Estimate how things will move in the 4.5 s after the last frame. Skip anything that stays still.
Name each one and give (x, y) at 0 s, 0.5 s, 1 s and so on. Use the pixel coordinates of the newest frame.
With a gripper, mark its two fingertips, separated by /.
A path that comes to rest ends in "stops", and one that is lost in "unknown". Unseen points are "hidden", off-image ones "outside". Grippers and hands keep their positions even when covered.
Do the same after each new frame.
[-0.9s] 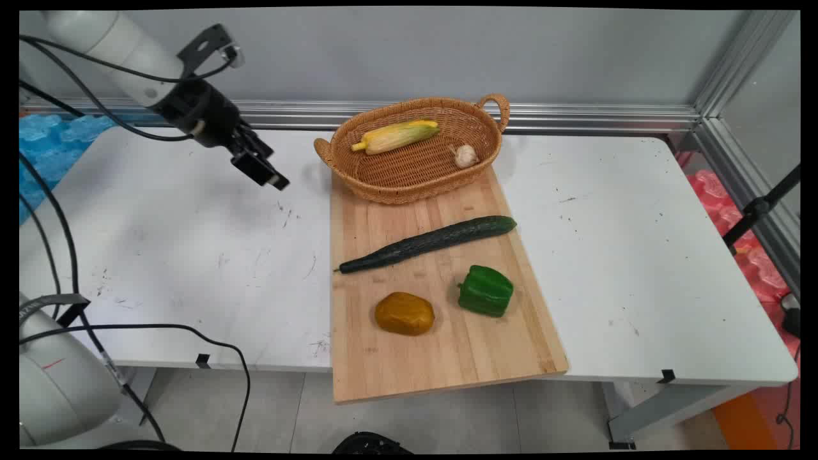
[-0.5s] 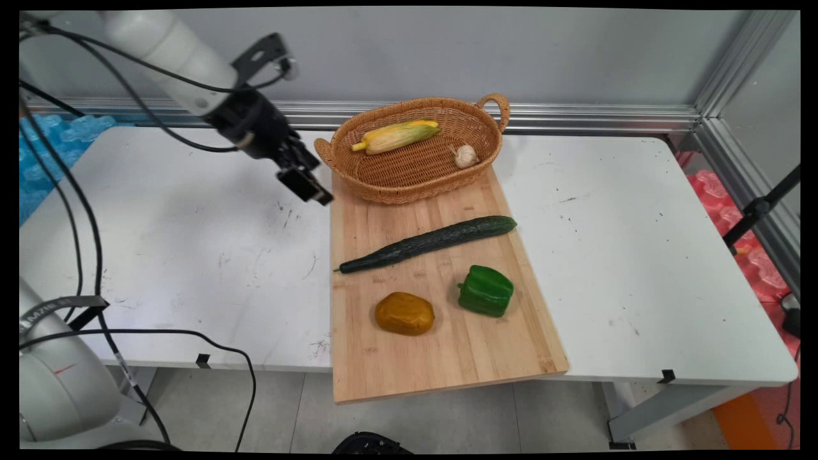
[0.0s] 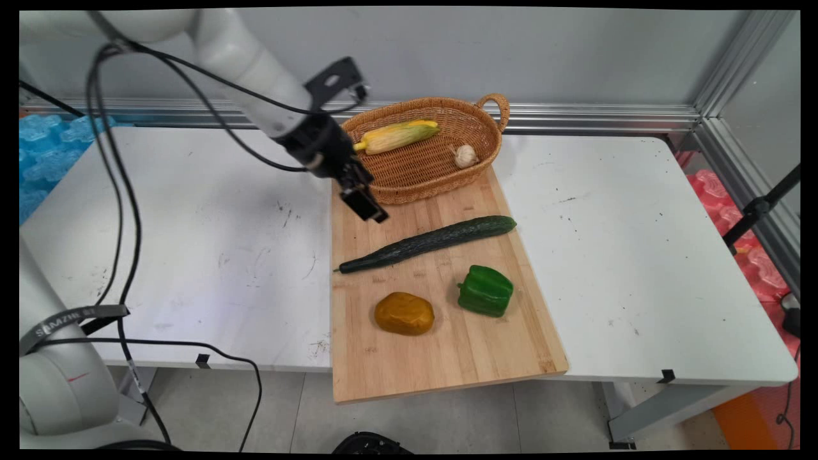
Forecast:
long green cucumber: (429, 241) (429, 241) (429, 241) (430, 235) (432, 214) (435, 193) (431, 157) (422, 108) (431, 83) (441, 92)
black robot gripper: (380, 217)/(369, 183) (412, 236)/(403, 203) (427, 249)/(420, 219) (431, 247)/(425, 221) (431, 223)/(427, 203) (431, 200)/(430, 184) (426, 162)/(425, 149) (418, 112)/(416, 100) (428, 88)/(423, 76) (435, 99)/(435, 87)

